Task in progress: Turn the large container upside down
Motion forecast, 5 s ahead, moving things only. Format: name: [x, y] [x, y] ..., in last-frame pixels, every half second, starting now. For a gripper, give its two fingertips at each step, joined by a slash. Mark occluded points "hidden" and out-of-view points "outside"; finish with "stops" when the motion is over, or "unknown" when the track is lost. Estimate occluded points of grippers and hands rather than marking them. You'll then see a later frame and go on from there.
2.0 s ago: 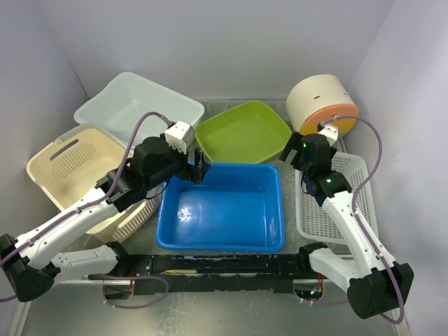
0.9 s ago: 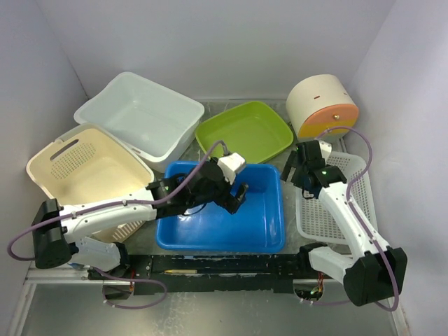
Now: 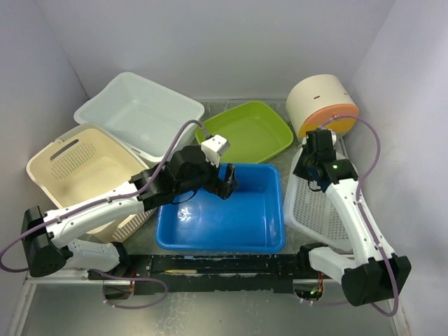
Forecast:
blue plastic tub: [221, 208] [214, 209] stops
white perforated basket: [323, 197] [302, 186] [295, 183] [296, 183] [312, 185] [310, 192] [310, 192] [310, 192] [309, 190] [305, 185] [294, 183]
robot's left gripper: [219, 171]/[238, 184] [226, 168]/[243, 180] [245, 182]/[257, 191] [256, 187]/[266, 193] [261, 194]/[272, 199] [262, 188]/[273, 193] [220, 176]/[240, 182] [194, 191]/[215, 196] [180, 207]/[201, 210] [204, 179]/[224, 183] [232, 177]/[248, 180]
robot's right gripper: [297, 170]/[300, 172] [299, 162]/[302, 163] [295, 161]/[296, 163] [294, 162]/[298, 166] [291, 171]/[295, 176] [297, 177]/[308, 187] [282, 185]/[297, 192] [277, 187]/[292, 193] [278, 193]/[285, 194] [291, 163]/[294, 165] [300, 161]/[301, 163]

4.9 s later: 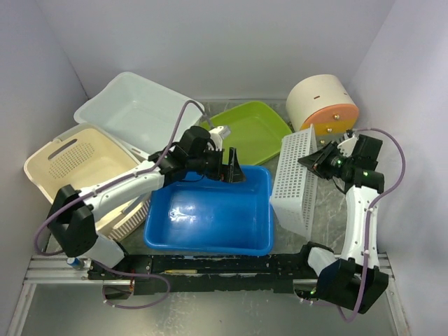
white perforated basket: [295, 183] [293, 183] [293, 183] [293, 183] [293, 183] [304, 182] [307, 182] [302, 181] [297, 179] [298, 179] [303, 178]
robot's left gripper: [229, 176]/[245, 179] [255, 187]/[268, 190] [268, 197]/[278, 200] [272, 206]/[278, 208] [274, 207]/[277, 208] [289, 205]/[292, 205] [291, 202]/[295, 203] [270, 149]/[279, 153] [257, 153]/[268, 156] [268, 170]/[278, 175] [285, 178]/[295, 184]
robot's right gripper: [300, 161]/[302, 163] [297, 162]/[298, 164] [297, 161]/[297, 163] [297, 161]/[297, 163] [298, 161]/[298, 162] [305, 157]/[307, 166] [310, 160]/[311, 162] [301, 160]/[302, 162] [301, 151]/[301, 153] [304, 158]/[304, 160] [318, 155]/[315, 167]

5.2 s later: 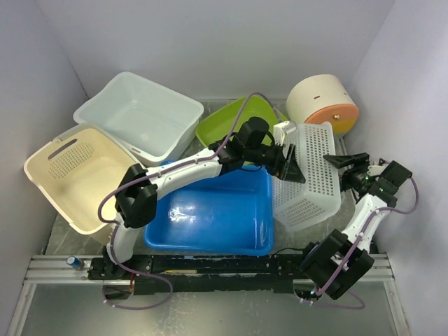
blue plastic tub: [210, 209] [210, 209] [210, 209] [210, 209] [223, 204] [233, 201] [233, 201] [233, 201] [231, 207] [226, 207] [236, 199]
white perforated basket: [305, 177] [312, 192] [316, 200] [316, 200] [323, 203] [329, 205] stops
robot's left gripper: [295, 177]/[305, 183] [305, 188]/[315, 194] [298, 179]/[309, 186] [219, 161]/[238, 166] [199, 171]/[220, 179] [200, 189]/[217, 207] [173, 165]/[197, 172] [160, 151]/[185, 151] [163, 154]/[188, 154] [157, 115]/[182, 110] [157, 101]/[182, 95]
robot's right gripper: [325, 157]/[324, 172] [348, 159]/[359, 183] [344, 150]/[364, 171] [280, 167]/[301, 179] [274, 173]/[296, 186] [282, 163]/[302, 174] [232, 183]/[249, 175] [200, 246]/[213, 225] [207, 238]/[211, 232] [202, 198]/[205, 196] [208, 174]/[209, 176]

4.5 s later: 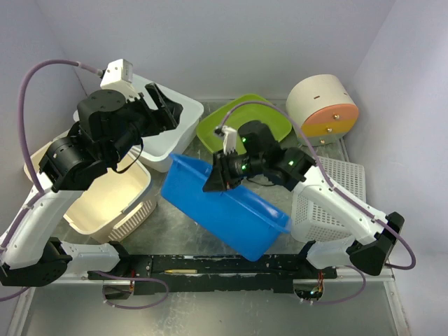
blue plastic tub: [225, 206] [237, 199] [247, 192] [239, 204] [223, 226] [221, 231] [221, 231] [219, 227] [217, 223] [219, 217] [223, 212]
robot's left gripper: [155, 110]/[180, 105] [157, 101]/[182, 95] [167, 106]/[191, 102] [173, 109]/[197, 106] [179, 112]/[203, 110] [194, 142]/[217, 144] [196, 169]/[215, 175] [198, 197]/[216, 205] [201, 192]/[219, 200] [204, 183]/[224, 190] [204, 184]/[223, 193]
robot's right gripper: [203, 190]/[206, 188] [216, 172]/[217, 175] [248, 154]/[250, 158] [251, 150]/[256, 155] [254, 168]/[264, 173] [258, 154]/[271, 159] [262, 157]/[276, 162] [270, 199]/[284, 208] [261, 201]/[274, 212] [260, 163]/[276, 173] [261, 145]/[273, 155]

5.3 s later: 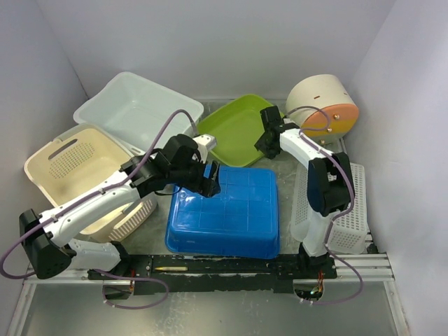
green plastic tray: [243, 130] [243, 121] [245, 120] [233, 119] [232, 119] [232, 117] [234, 122] [236, 126] [238, 127] [240, 129] [242, 115]
robot's left gripper: [201, 181]/[220, 190] [204, 158]/[224, 168] [191, 129]/[215, 137] [176, 125]/[200, 131] [176, 153]/[195, 156] [188, 150]/[195, 151] [188, 149]/[190, 149] [189, 150]/[190, 150] [189, 149]/[191, 149] [189, 152]/[191, 153] [188, 142]/[206, 148]
robot's right gripper: [260, 150]/[266, 155] [267, 140]/[268, 141] [276, 135]/[277, 135] [270, 130]/[271, 130] [271, 131]/[272, 131] [270, 130]/[271, 130] [273, 114]/[289, 123] [201, 95]/[223, 102] [190, 97]/[208, 105] [201, 101]/[203, 102] [215, 87]/[217, 88]

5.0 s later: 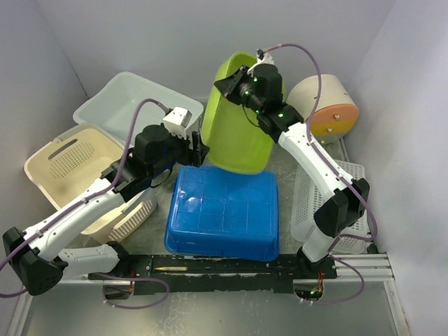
green plastic tray: [242, 114] [227, 106] [235, 121] [234, 122] [223, 124] [227, 127] [233, 129] [244, 130] [252, 122] [250, 126] [242, 140]
cream round drawer box with orange front: [322, 109] [322, 109] [322, 109] [324, 110] [329, 111] [335, 113] [330, 111] stops
robot's left gripper: [189, 141]/[208, 147] [188, 138]/[207, 144] [187, 139]/[206, 145] [188, 140]/[207, 146] [187, 143]/[206, 148] [188, 145]/[207, 150] [191, 147]/[210, 152] [197, 148]/[215, 153] [199, 150]/[217, 155] stops
robot's right gripper: [217, 84]/[218, 85] [229, 79]/[229, 80] [239, 91]/[239, 93] [237, 83]/[237, 84] [241, 92]/[240, 93] [252, 105]/[250, 112] [252, 102]/[258, 116] [260, 96]/[275, 113] [262, 98]/[281, 112] [264, 111]/[281, 125] [253, 157]/[272, 169]

